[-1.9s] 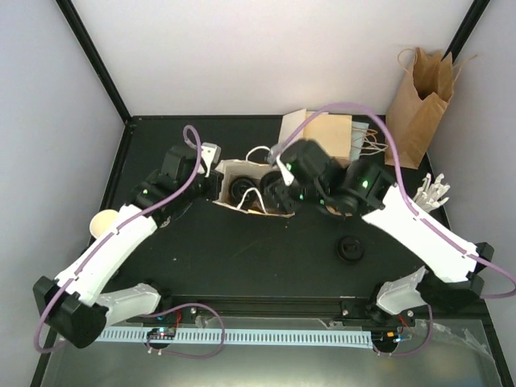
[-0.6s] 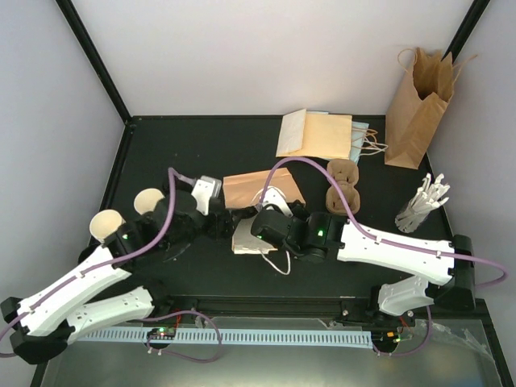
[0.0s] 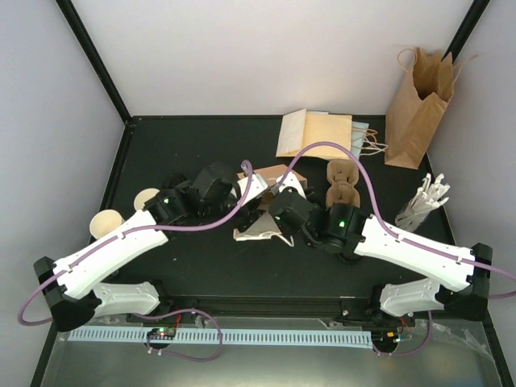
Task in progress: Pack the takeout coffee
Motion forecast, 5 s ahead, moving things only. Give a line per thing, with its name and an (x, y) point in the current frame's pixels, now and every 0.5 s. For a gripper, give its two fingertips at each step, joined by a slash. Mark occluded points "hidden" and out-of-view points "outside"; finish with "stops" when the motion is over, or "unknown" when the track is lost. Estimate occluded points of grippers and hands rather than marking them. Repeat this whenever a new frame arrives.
tan paper bag with white handles: (268, 203) (266, 202) (268, 204) (270, 208) (275, 214) (277, 217) (277, 220) (276, 221) (276, 219) (275, 216) (270, 204)
coffee cup with black lid: hidden (248, 201) (250, 202) (254, 206) (259, 215) (259, 218) (259, 221) (260, 222) (259, 220) (258, 216) (254, 205)
left gripper: (263, 210)/(260, 214) (256, 196)/(252, 201) (260, 194)/(256, 199) (265, 193)/(260, 198) (269, 197)/(265, 202) (268, 186)/(263, 192) (257, 165)/(254, 173) (262, 165)/(259, 173) (275, 176)/(271, 182) (280, 179)/(277, 184) (275, 173)/(271, 179)
right gripper: (274, 202)/(293, 194) (272, 199)/(291, 192) (271, 201)/(290, 194) (274, 204)/(294, 196) (276, 211)/(295, 201) (275, 215)/(294, 204) (277, 218)/(295, 206) (277, 219)/(295, 208) (276, 218)/(294, 206) (274, 215)/(293, 203) (269, 206)/(287, 194)

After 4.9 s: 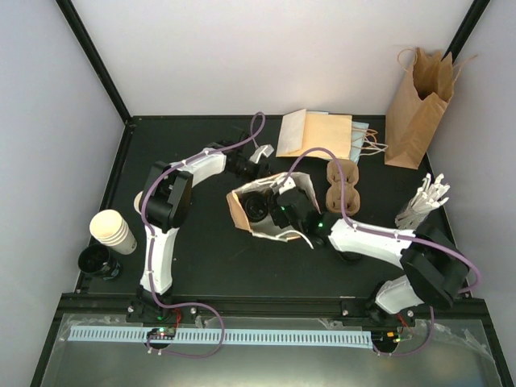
tan paper bag with white handles: (272, 206) (263, 193) (261, 190) stops
coffee cup with black lid: (255, 206) (251, 205) (248, 201) stops
coffee cup with black lid: (281, 201) (276, 199) (274, 191) (272, 187) stops
white paper-wrapped straws: (422, 202) (422, 202) (422, 202) (422, 202) (422, 202) (422, 202) (422, 202) (422, 202) (419, 200) (391, 181) (361, 160)
left gripper: (277, 174)/(273, 180) (262, 164)/(258, 169) (242, 140)/(239, 145) (230, 137)/(227, 143) (224, 153)/(221, 159) (220, 168)/(217, 175) (217, 183)/(213, 191) (218, 183)/(214, 191) stops
right gripper: (270, 207)/(288, 194) (264, 201)/(281, 188) (259, 195)/(276, 182) (255, 180)/(271, 168) (325, 165)/(329, 141) (365, 170)/(364, 149) (390, 180)/(386, 167) (411, 180)/(406, 170) (416, 182)/(412, 175) (399, 165)/(397, 159) (382, 148)/(380, 142)

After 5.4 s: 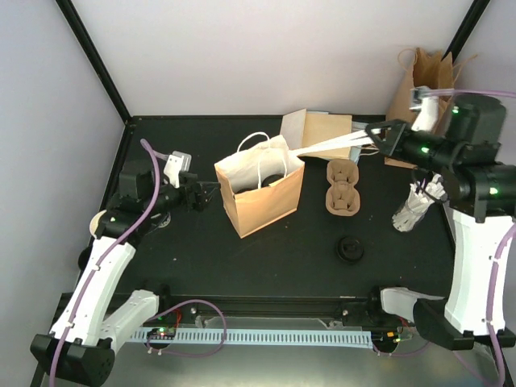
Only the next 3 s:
white paper-wrapped straws: (335, 143) (313, 145) (294, 156) (281, 173) stops
left gripper: (220, 183)/(218, 189) (221, 179)/(219, 185) (216, 180)/(213, 187) (201, 187)/(199, 200) (193, 194)/(194, 211) (194, 187)/(194, 200) (189, 180)/(189, 193)
right gripper: (366, 132)/(366, 127) (337, 128)/(337, 123) (325, 138)/(324, 126) (332, 177)/(331, 153) (341, 210)/(342, 186) (349, 204)/(352, 182) (349, 199)/(353, 177)

